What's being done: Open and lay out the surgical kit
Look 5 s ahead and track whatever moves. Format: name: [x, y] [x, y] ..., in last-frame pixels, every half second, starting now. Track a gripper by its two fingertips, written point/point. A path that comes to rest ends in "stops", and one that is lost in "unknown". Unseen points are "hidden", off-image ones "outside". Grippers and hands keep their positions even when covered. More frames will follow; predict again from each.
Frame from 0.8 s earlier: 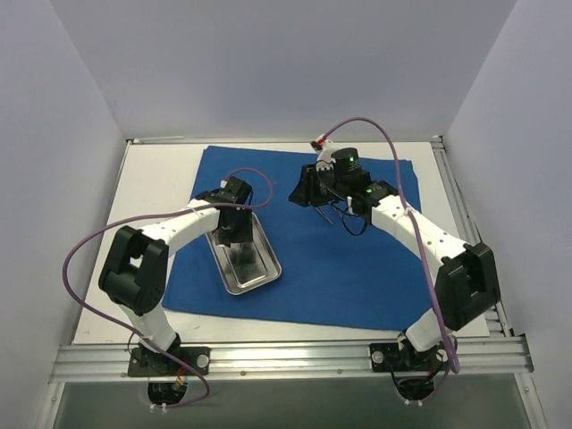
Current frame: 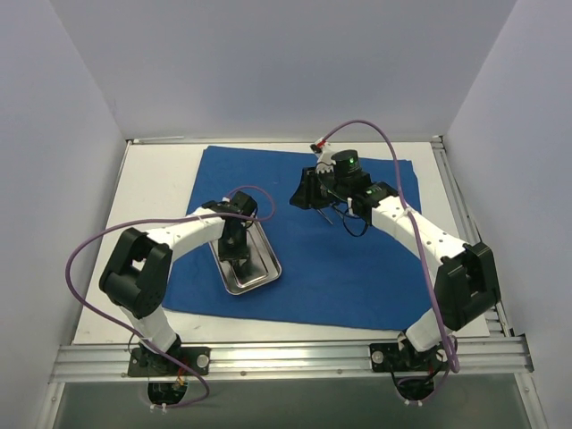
slim metal scalpel handle: [231, 267] [232, 267] [233, 267] [234, 267] [239, 253] [243, 207] [258, 205] [281, 198] [304, 210] [303, 220] [303, 220]
left gripper: [231, 266]/[240, 265] [231, 267]/[240, 266] [233, 270]/[240, 268] [234, 269]/[240, 267] [236, 254]/[242, 252] [240, 236]/[244, 232] [247, 232]/[250, 223] [241, 226]/[237, 197] [241, 226]/[236, 191] stops
right gripper: [290, 203]/[302, 178] [290, 205]/[302, 180] [290, 205]/[302, 180] [289, 205]/[302, 180] [284, 207]/[297, 181] [265, 207]/[280, 183] [258, 214]/[263, 196] [281, 206]/[281, 195] [306, 216]/[302, 209] [307, 226]/[302, 220] [307, 227]/[301, 221]

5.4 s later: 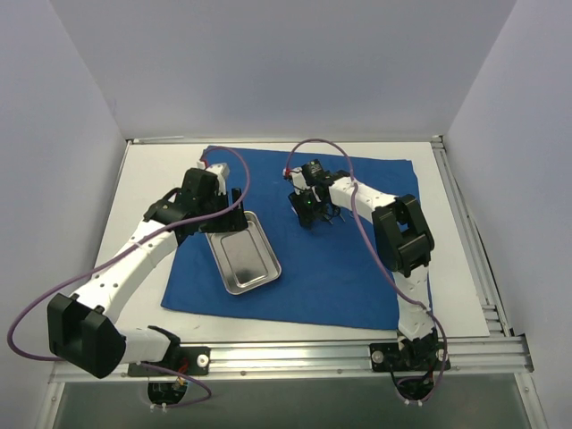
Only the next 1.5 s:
left gripper: [242, 226]/[237, 190] [240, 225]/[230, 190] [238, 236]/[238, 211] [237, 250]/[250, 235]
right gripper: [307, 225]/[299, 221] [308, 219]/[299, 201] [315, 230]/[307, 210] [324, 247]/[317, 233]

